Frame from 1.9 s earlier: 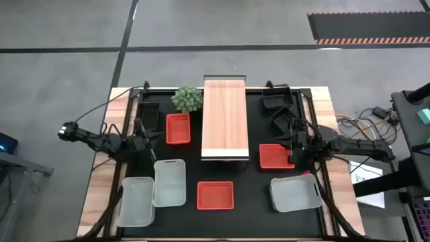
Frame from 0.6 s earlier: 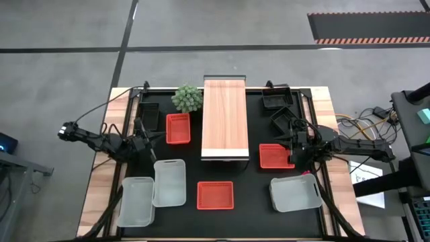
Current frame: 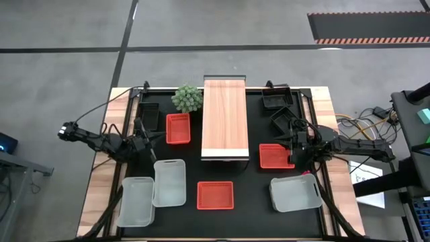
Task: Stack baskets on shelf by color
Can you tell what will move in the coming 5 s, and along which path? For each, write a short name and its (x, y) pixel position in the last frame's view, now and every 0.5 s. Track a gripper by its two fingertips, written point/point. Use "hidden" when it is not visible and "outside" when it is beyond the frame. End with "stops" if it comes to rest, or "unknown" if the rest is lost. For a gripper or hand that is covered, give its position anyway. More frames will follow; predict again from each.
left gripper: (165, 132)/(165, 134) (165, 132)/(165, 134) (165, 132)/(165, 134) (165, 132)/(165, 134) (163, 129)/(163, 131) (147, 136)/(147, 138) (135, 139)/(135, 141) (136, 135)/(136, 142) (148, 133)/(147, 142) (159, 131)/(158, 141) (168, 129)/(168, 140)
right gripper: (273, 138)/(273, 139) (273, 138)/(273, 139) (273, 138)/(273, 139) (273, 135)/(273, 136) (274, 131)/(274, 132) (284, 125)/(284, 126) (282, 122)/(282, 123) (287, 118)/(287, 120) (281, 119)/(281, 121) (276, 120)/(276, 122) (271, 121)/(271, 123)

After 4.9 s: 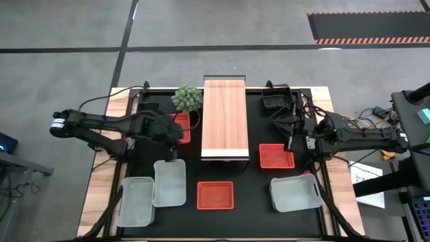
red plastic basket: (178, 128) (178, 128) (178, 128) (178, 127) (173, 131) (183, 131) (204, 129) (216, 121) (222, 116) stops
left gripper: (168, 129)/(167, 141) (166, 130)/(171, 136) (166, 131)/(171, 132) (167, 130)/(169, 131) (162, 131)/(164, 131) (171, 126)/(173, 127) (190, 126)/(191, 127) (201, 123)/(202, 125) (206, 121)/(208, 122) (207, 119)/(209, 123) (208, 118)/(210, 125)
right gripper: (271, 120)/(271, 122) (268, 123)/(268, 125) (266, 124)/(266, 126) stops

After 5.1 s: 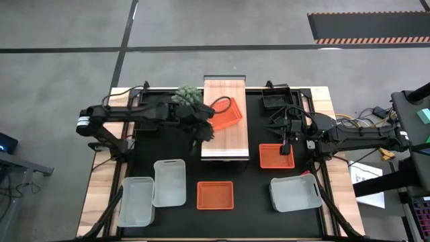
red plastic basket: (224, 114) (226, 104) (226, 104) (226, 104) (226, 104) (225, 97) (223, 90) stops
left gripper: (208, 118)/(210, 125) (211, 111)/(212, 114) (207, 117)/(208, 119) (205, 108)/(205, 110) (206, 103)/(207, 105) (208, 97)/(208, 99) (206, 91)/(206, 93) (206, 90)/(206, 92) (205, 93)/(205, 95) (205, 96)/(205, 98) (205, 97)/(205, 99)
right gripper: (264, 126)/(264, 128) (264, 126)/(264, 128) (258, 130)/(258, 131) (252, 116)/(252, 118) (246, 105)/(246, 107) (243, 94)/(243, 96) (240, 87)/(240, 89) (241, 85)/(241, 87) (243, 93)/(243, 95) (240, 99)/(240, 101) (238, 97)/(238, 99)

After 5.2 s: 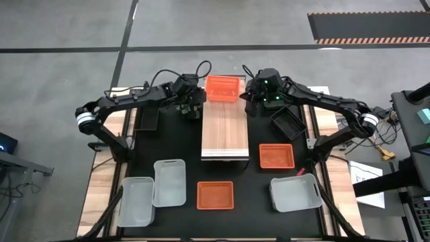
left gripper: (206, 97)/(206, 99) (209, 102)/(209, 104) (214, 110)/(214, 112) (214, 101)/(214, 103) (212, 109)/(212, 111) (207, 129)/(207, 131) (200, 147)/(200, 149) (197, 148)/(197, 149) (193, 148)/(193, 149) stops
right gripper: (239, 95)/(239, 97) (243, 99)/(243, 101) (241, 105)/(241, 107) (238, 99)/(238, 101) (240, 108)/(240, 110) (243, 125)/(243, 127) (242, 149)/(242, 151) (235, 171)/(236, 173) (223, 193)/(224, 194) (226, 202)/(228, 204) (262, 212)/(264, 220)

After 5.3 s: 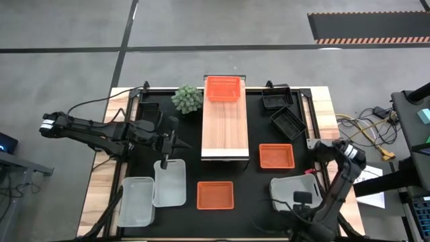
grey plastic basket: (296, 193) (296, 193) (296, 194) (292, 188) (280, 170) (265, 147) (246, 116) (231, 114) stops
left gripper: (192, 147)/(192, 148) (193, 147)/(193, 148) (193, 147)/(193, 148) (191, 145)/(191, 146) (187, 141)/(187, 143) (184, 138)/(184, 139) (182, 134)/(182, 135) (183, 135)/(183, 136) (186, 135)/(186, 137) (195, 133)/(195, 135) (199, 123)/(199, 124)
right gripper: (284, 218)/(286, 230) (285, 210)/(286, 220) (286, 208)/(286, 214) (282, 202)/(283, 205) (275, 183)/(275, 185) (262, 159)/(263, 161) (243, 127)/(244, 129) (229, 126)/(229, 129) (232, 120)/(232, 129) (253, 109)/(255, 118) (258, 109)/(259, 111)

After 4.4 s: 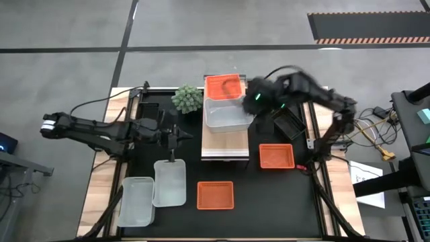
left gripper: (193, 136)/(193, 137) (199, 123)/(199, 124) (199, 122)/(199, 123) (201, 123)/(201, 124) (198, 116)/(198, 118) (198, 106)/(198, 108) (200, 95)/(200, 97) (202, 84)/(202, 86) (197, 86)/(197, 88) (188, 95)/(188, 97) (188, 139)/(188, 140)
right gripper: (251, 110)/(254, 120) (260, 108)/(261, 110) (248, 113)/(249, 115) (249, 111)/(249, 113) (249, 107)/(250, 109) (250, 104)/(251, 106) (251, 102)/(252, 104) (253, 99)/(253, 101) (256, 103)/(256, 105) (259, 111)/(260, 113) (255, 148)/(255, 150)

